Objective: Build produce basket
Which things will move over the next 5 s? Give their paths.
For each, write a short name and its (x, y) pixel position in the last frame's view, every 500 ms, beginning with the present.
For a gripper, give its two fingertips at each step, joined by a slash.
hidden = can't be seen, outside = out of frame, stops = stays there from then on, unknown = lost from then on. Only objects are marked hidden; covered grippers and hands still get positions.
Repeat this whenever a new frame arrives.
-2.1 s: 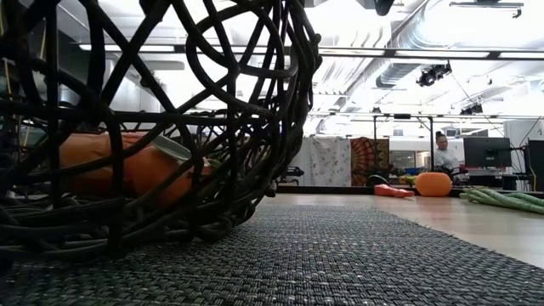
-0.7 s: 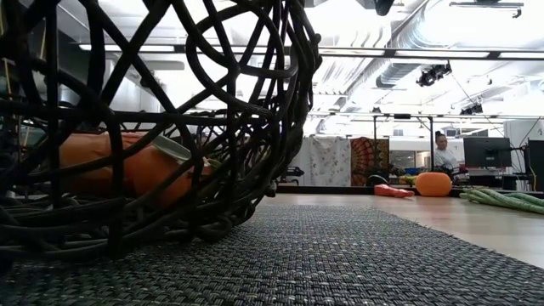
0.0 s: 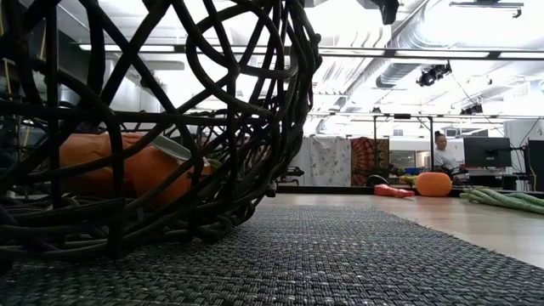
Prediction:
red chili pepper: (393, 191) (393, 191) (393, 191) (393, 191) (393, 191) (392, 191) (390, 191) (380, 164) (342, 72) (318, 9) hidden
robot's right gripper: outside outside/(341, 12) (364, 97)/(391, 107) (373, 172)/(403, 174) (379, 196)/(403, 196) (387, 196)/(399, 196) (391, 196)/(396, 196) (385, 180)/(388, 180) (340, 76)/(343, 78) outside outside

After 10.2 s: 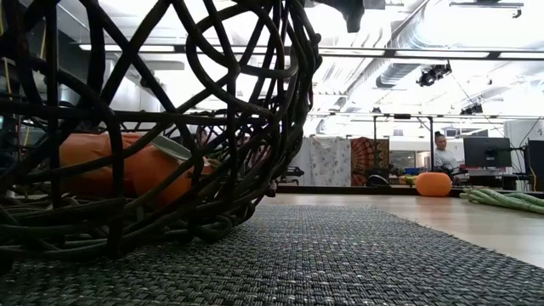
red chili pepper: hidden hidden hidden hidden hidden hidden hidden (23, 81) (15, 95) (8, 109) (7, 112)
black wicker basket: (153, 129) (153, 129) (153, 129) (153, 129) (153, 129) (153, 129) (153, 129) (152, 124) (148, 110) (145, 96) (144, 94)
red-yellow mango: (110, 164) (110, 164) (110, 164) (110, 164) (110, 164) (110, 164) (110, 164) (110, 159) (110, 148) (109, 137) (109, 134)
orange fruit with leaf: (169, 173) (169, 173) (169, 173) (169, 173) (169, 173) (169, 173) (169, 173) (172, 165) (181, 145) (189, 126) (190, 122)
robot's left gripper: outside outside outside outside outside outside outside outside outside (33, 128)/outside (35, 127)/outside
robot's right gripper: outside outside outside/(392, 8) outside/(392, 8) outside/(392, 8) outside/(392, 9) outside/(392, 9) outside/(392, 12) stops

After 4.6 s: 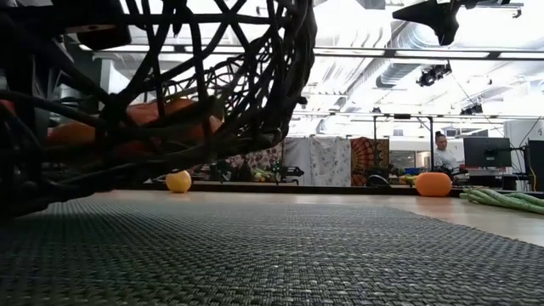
red chili pepper: (7, 112) (8, 113) (12, 127) (12, 178) stops
black wicker basket: (144, 94) (149, 100) (165, 124) stops
red-yellow mango: (109, 134) (108, 140) (105, 162) stops
orange fruit with leaf: (190, 122) (190, 132) (190, 176) stops
robot's left gripper: (36, 127)/outside (32, 119)/outside (27, 107)/outside (46, 111)/outside (87, 51)/(15, 44) outside outside outside outside outside outside
robot's right gripper: outside/(392, 12) outside/(393, 14) outside/(393, 16) outside/(393, 16) outside/(393, 16) outside/(393, 17) outside/(388, 20) outside/(385, 8) outside/(385, 9) (414, 77)/(440, 95) (456, 160)/(494, 157)

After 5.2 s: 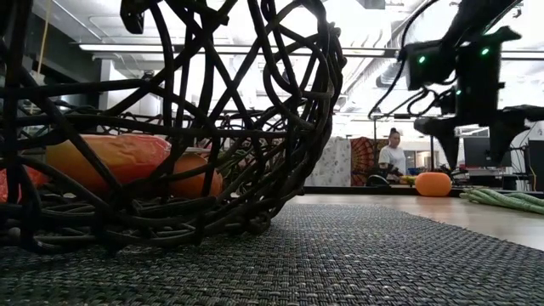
bundle of long green beans: (508, 201) (508, 201) (506, 201) (502, 201) (497, 197) (484, 178) (442, 165) (406, 167) (376, 138) (327, 102) (304, 94)
robot's right gripper: (453, 170)/(492, 166) (445, 199)/(482, 193) (444, 203)/(478, 200) (445, 203)/(463, 202) (452, 202)/(456, 202) (420, 151)/(424, 151) (387, 57)/(389, 59) (344, 17)/(346, 19) outside outside outside

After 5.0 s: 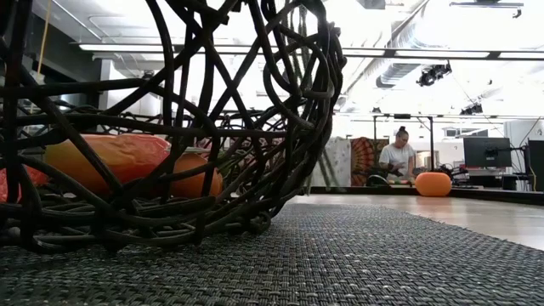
bundle of long green beans: (304, 94) (300, 81) (295, 69) (314, 67) (297, 67) (313, 68) (307, 68) (310, 68) (312, 68) (291, 66) (235, 55)
robot's left gripper: outside outside outside outside outside (314, 4)/outside outside outside outside (309, 8)/(309, 7) outside

